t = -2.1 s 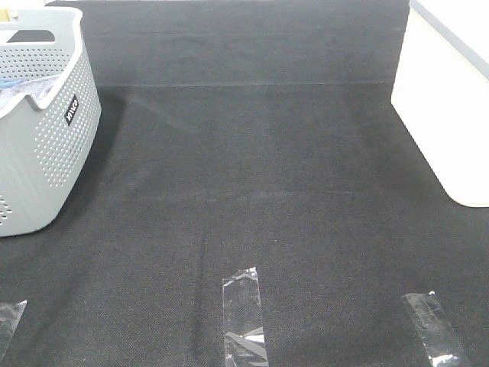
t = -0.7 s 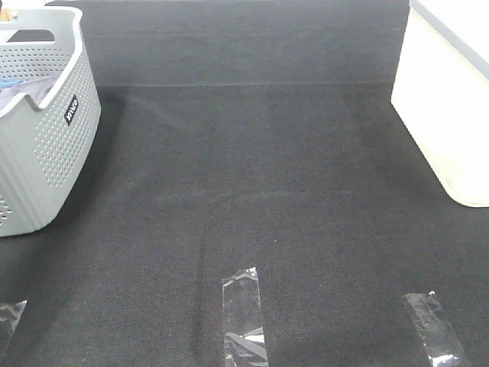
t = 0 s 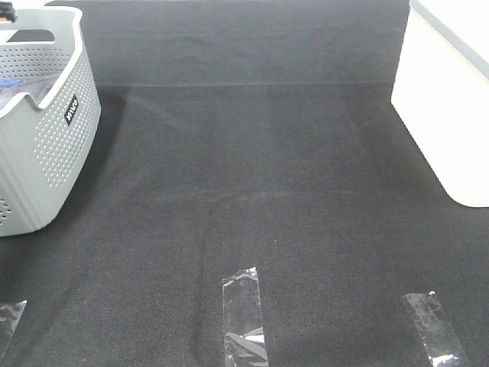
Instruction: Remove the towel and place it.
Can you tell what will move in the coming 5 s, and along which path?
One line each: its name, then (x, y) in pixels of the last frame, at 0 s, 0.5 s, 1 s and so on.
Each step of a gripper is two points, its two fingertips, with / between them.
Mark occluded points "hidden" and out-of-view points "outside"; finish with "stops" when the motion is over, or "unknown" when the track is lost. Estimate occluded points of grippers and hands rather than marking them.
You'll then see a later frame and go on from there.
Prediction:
grey towel: (21, 92) (21, 92) (21, 92) (21, 92) (21, 87) (20, 67) (25, 46) (79, 46) (142, 52) (170, 80) (175, 78)
right gripper: outside outside outside outside outside outside outside outside outside (442, 239)/(442, 226) (373, 173)/(374, 158)

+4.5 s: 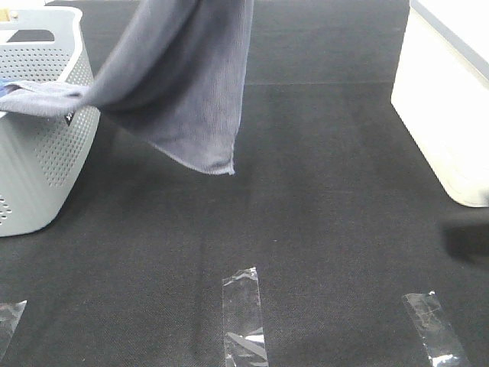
grey towel: (170, 80) (174, 78) (180, 75) (183, 71) (181, 70) (180, 70) (181, 72) (177, 74) (170, 76) (201, 91) (253, 84)
right gripper: (446, 243)/(446, 231) (377, 177)/(378, 163) (313, 136)/(316, 119) (268, 152)/(276, 133) (237, 147)/(250, 133) (217, 142)/(228, 134) (219, 135)/(222, 133) (241, 119)/(242, 116) (272, 98)/(270, 93) outside outside

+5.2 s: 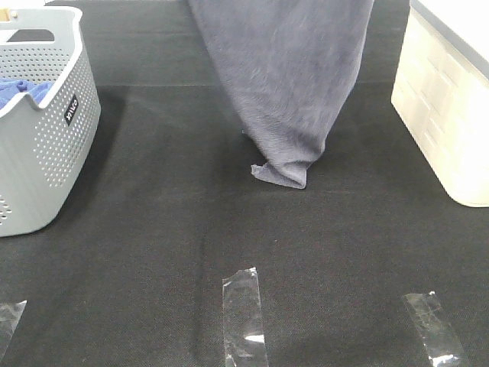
grey towel: (284, 70) (251, 89) (251, 80) (254, 70) (235, 50) (255, 55) (260, 61) (263, 78) (261, 116) (260, 166) (263, 228)
left gripper: outside outside outside outside outside outside outside outside outside (111, 180)/(120, 181) (98, 258)/(109, 260)
right gripper: outside outside outside outside outside outside outside outside outside (429, 185)/(435, 189) (463, 258)/(469, 264)

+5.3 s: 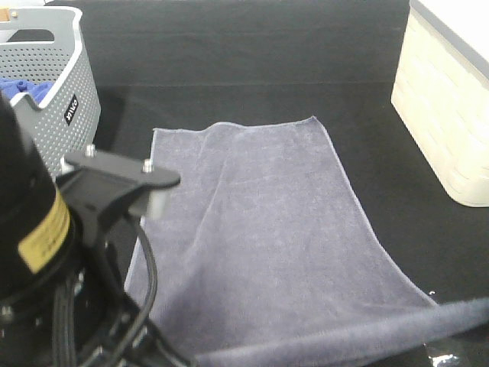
grey towel: (267, 252) (271, 264) (267, 261) stops
left gripper: outside outside outside outside (67, 173)/(140, 184) (97, 148)/(161, 156) (127, 123)/(182, 129) (142, 113)/(191, 116) stops
right gripper: outside outside outside outside (435, 192)/(447, 200) (388, 150)/(403, 155) (341, 108)/(359, 110) (309, 99)/(329, 99) (305, 116)/(321, 116) (309, 127)/(318, 127) (315, 127)/(319, 127)

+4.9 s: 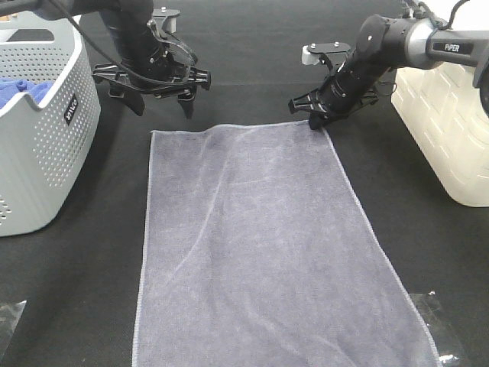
grey towel: (267, 261) (268, 258) (273, 255) (273, 255) (273, 255) (272, 252) (271, 245) (269, 239) (268, 232) (269, 227) (270, 223)
left gripper: (141, 115)/(189, 119) (141, 116)/(189, 119) (144, 126)/(189, 128) (150, 133)/(190, 136) (159, 137)/(189, 139) (162, 138)/(184, 140) (163, 115)/(178, 116) (164, 91)/(172, 91) (169, 76)/(173, 76) (176, 72)/(180, 72) (180, 76)/(185, 76)
right gripper: (313, 128)/(317, 128) (326, 116)/(330, 116) (335, 109)/(338, 109) (335, 109)/(338, 109) (335, 109)/(338, 109) (335, 105)/(338, 105) (334, 95)/(338, 95) (334, 86)/(338, 86) (331, 72)/(335, 72) (327, 59)/(332, 59) (329, 61)/(333, 61)

